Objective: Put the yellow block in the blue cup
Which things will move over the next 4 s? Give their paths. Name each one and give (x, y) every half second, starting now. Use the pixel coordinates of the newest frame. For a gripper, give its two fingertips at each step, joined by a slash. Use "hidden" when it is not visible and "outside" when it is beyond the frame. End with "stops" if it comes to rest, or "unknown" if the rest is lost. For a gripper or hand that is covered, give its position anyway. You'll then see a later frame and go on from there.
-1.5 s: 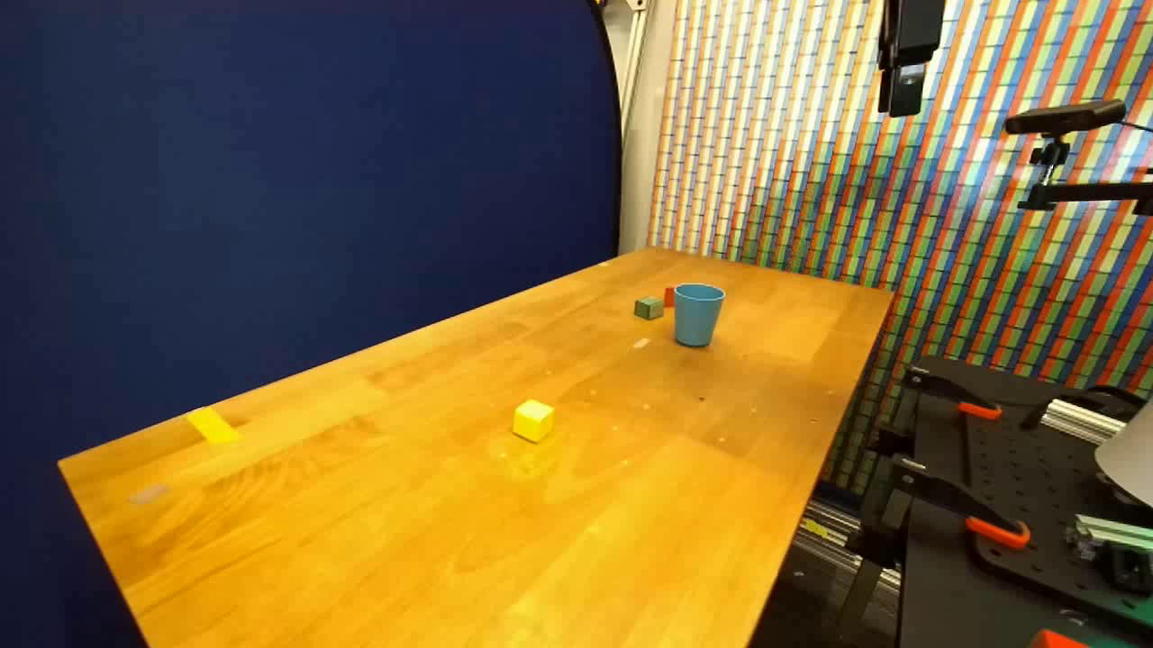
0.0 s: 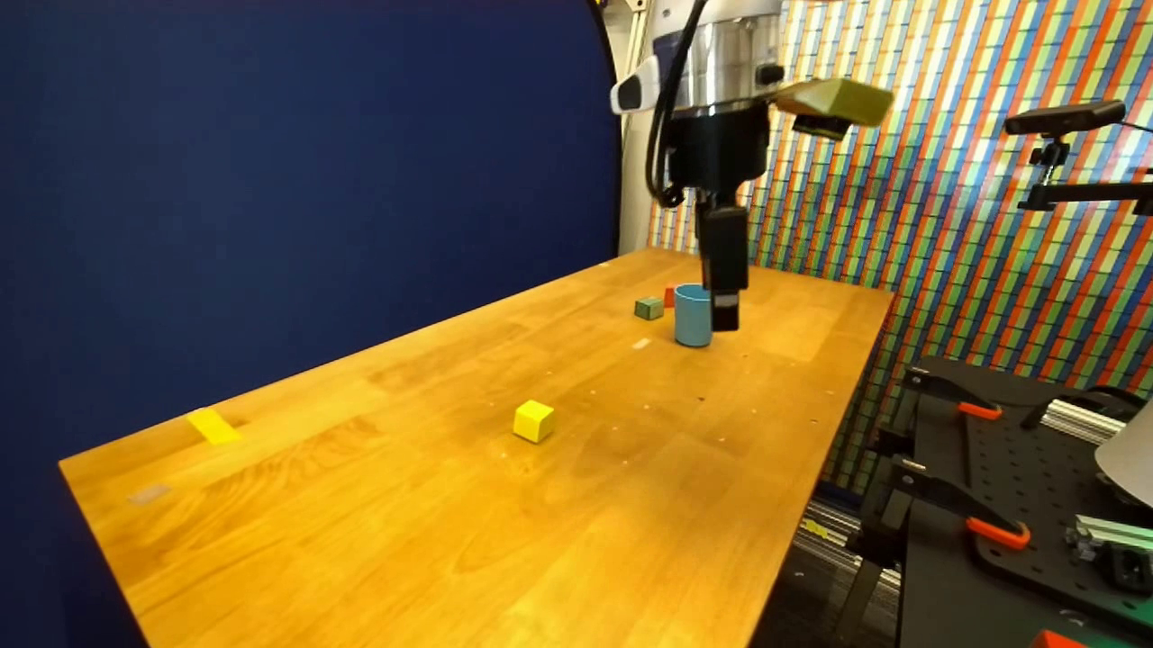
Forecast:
yellow block: (533, 421) (533, 421) (533, 421) (550, 386) (570, 346) (620, 293) (681, 237) hidden hidden
gripper: (712, 287)/(723, 325) (601, 357)/(602, 404) (548, 377)/(538, 422) (538, 401)/(529, 439) (574, 370)/(569, 385) (629, 250)/(620, 260) (705, 213)/(693, 222) (728, 249)/(717, 258) (716, 253)/(701, 266)

